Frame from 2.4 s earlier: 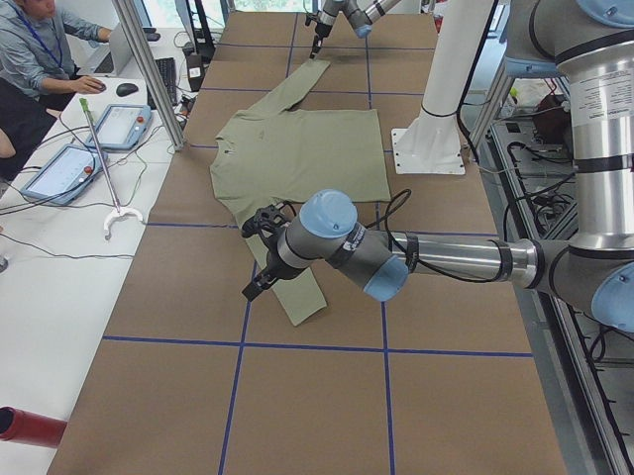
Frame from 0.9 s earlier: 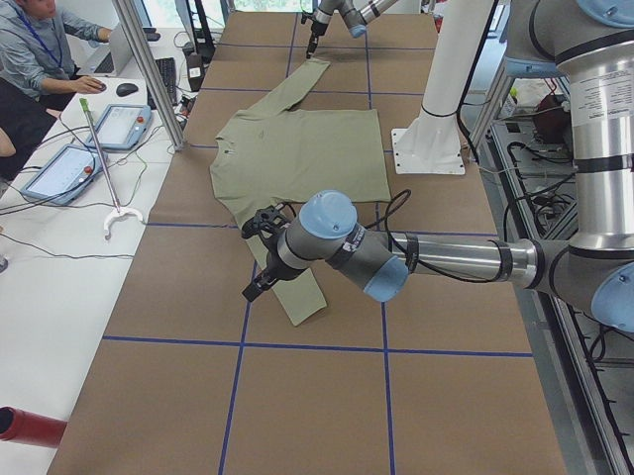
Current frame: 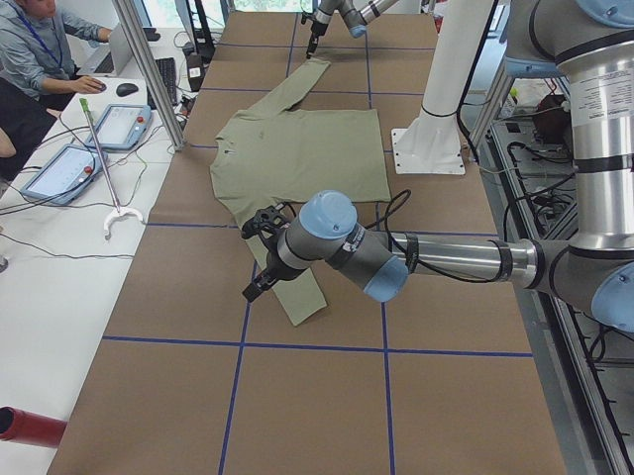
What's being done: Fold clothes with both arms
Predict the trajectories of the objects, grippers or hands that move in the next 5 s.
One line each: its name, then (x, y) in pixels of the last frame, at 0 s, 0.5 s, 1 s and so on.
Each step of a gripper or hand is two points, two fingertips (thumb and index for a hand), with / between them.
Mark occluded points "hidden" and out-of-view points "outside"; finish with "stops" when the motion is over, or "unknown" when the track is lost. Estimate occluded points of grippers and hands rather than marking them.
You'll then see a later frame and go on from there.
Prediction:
hand on the left: (97, 92)/(104, 88) (97, 92)/(104, 88) (97, 92)/(104, 88) (97, 92)/(104, 88) (97, 92)/(104, 88) (97, 92)/(104, 88) (97, 92)/(104, 88) (97, 92)/(104, 88) (97, 92)/(104, 88) (98, 83)/(105, 81) (99, 72)/(107, 71)
robot's right gripper: (308, 60)/(307, 56) (308, 61)/(308, 57) (308, 62)/(308, 58) (309, 62)/(309, 59) (310, 61)/(310, 59) (310, 61)/(310, 59) (310, 60)/(310, 60) (306, 56)/(306, 56) (297, 42)/(297, 42) (277, 40)/(277, 40) (257, 72)/(257, 72)

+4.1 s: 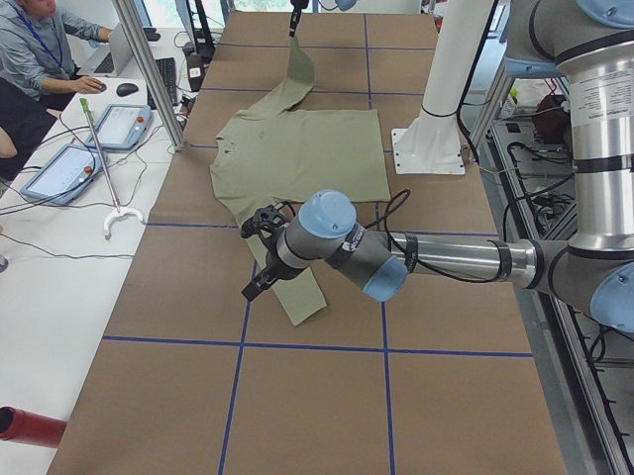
hand on the left: (97, 92)/(104, 88) (98, 81)/(106, 78) (100, 69)/(107, 68) (101, 58)/(109, 59) stops
hand on the right: (110, 40)/(116, 37) (108, 43)/(114, 41) (106, 47)/(113, 45) (103, 50)/(111, 50) stops
robot's left gripper: (249, 295)/(277, 273) (250, 297)/(277, 274) (249, 303)/(276, 280) (249, 313)/(276, 289) (249, 315)/(276, 291) (249, 315)/(276, 291) (247, 313)/(274, 289) (250, 322)/(274, 295) (275, 326)/(288, 299) (290, 324)/(296, 304) (292, 318)/(297, 300)
robot's right gripper: (292, 39)/(292, 39) (272, 45)/(272, 45) (256, 83)/(256, 83) (270, 127)/(270, 127) (274, 142)/(274, 142) (266, 147)/(268, 144) (250, 140)/(261, 126) (241, 101)/(249, 87) (257, 57)/(257, 45) (273, 37)/(270, 27) (276, 36)/(273, 26)

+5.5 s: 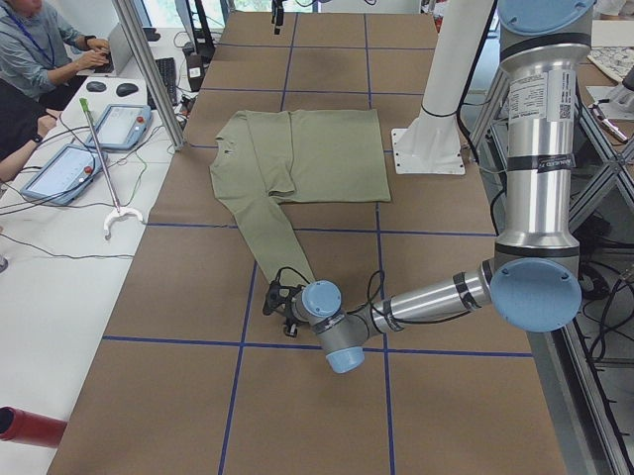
olive green long-sleeved shirt: (291, 177) (291, 177) (291, 177) (291, 177) (291, 177) (291, 177) (291, 176) (292, 174) (292, 171) (294, 166) (296, 161)
robot's left gripper: (286, 323)/(291, 306) (292, 328)/(297, 311) (293, 329)/(298, 313) (294, 328)/(298, 312) (295, 328)/(299, 312) (297, 324)/(298, 318) (298, 309)/(298, 309) (291, 277)/(292, 277) (272, 213)/(272, 212) (264, 141)/(264, 141) (270, 107)/(270, 107)

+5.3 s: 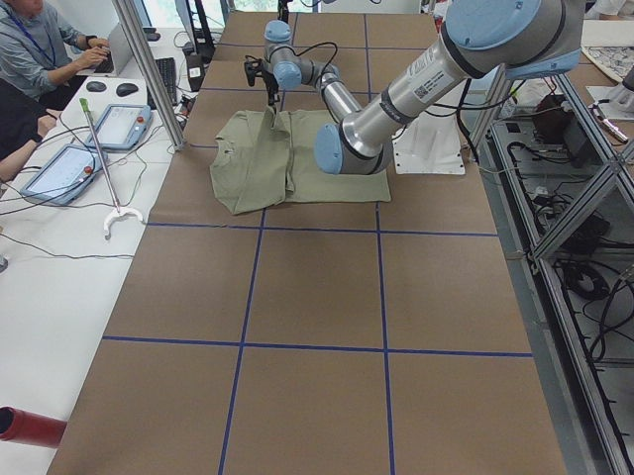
hand on the left: (101, 53)/(109, 54) (101, 55)/(109, 56) (102, 56)/(110, 57) (102, 56)/(110, 57) (102, 56)/(111, 57) (102, 56)/(111, 56) (98, 59)/(107, 61) (94, 63)/(102, 65) stops
robot's left gripper: (278, 110)/(278, 110) (288, 113)/(287, 109) (288, 111)/(283, 95) (290, 130)/(291, 112) (314, 148)/(316, 127) (348, 164)/(344, 146) (375, 185)/(369, 170) (388, 199)/(381, 185) (389, 203)/(383, 189) stops
robot's right gripper: (282, 36)/(280, 26) (282, 37)/(280, 27) (282, 38)/(281, 28) (291, 61)/(292, 52) (321, 89)/(323, 81) (348, 92)/(352, 88) (358, 94)/(363, 92) stops

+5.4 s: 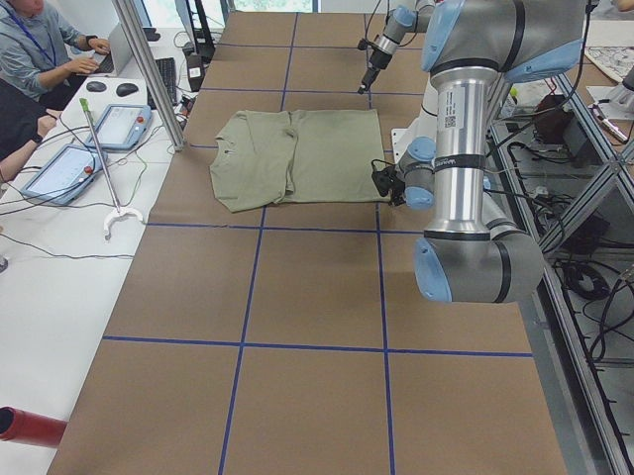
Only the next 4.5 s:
hand on the left: (92, 63)/(100, 66) (93, 62)/(101, 65) (93, 61)/(102, 64) (94, 60)/(103, 63) (96, 59)/(105, 61) (99, 58)/(108, 59) stops
robot's left gripper: (390, 204)/(384, 191) (388, 200)/(385, 193) (385, 193)/(385, 193) (385, 178)/(385, 177) (386, 173)/(386, 172) (386, 173)/(386, 172) (386, 173)/(386, 172) (386, 173)/(386, 173) (386, 173)/(386, 173) (389, 165)/(389, 164)
robot's right gripper: (359, 95)/(364, 93) (359, 95)/(364, 93) (359, 96)/(364, 93) (361, 102)/(368, 100) (364, 108)/(371, 104) (366, 111)/(372, 107) (368, 113)/(373, 109) (368, 114)/(373, 111) (371, 115)/(372, 113) (371, 107)/(371, 107)

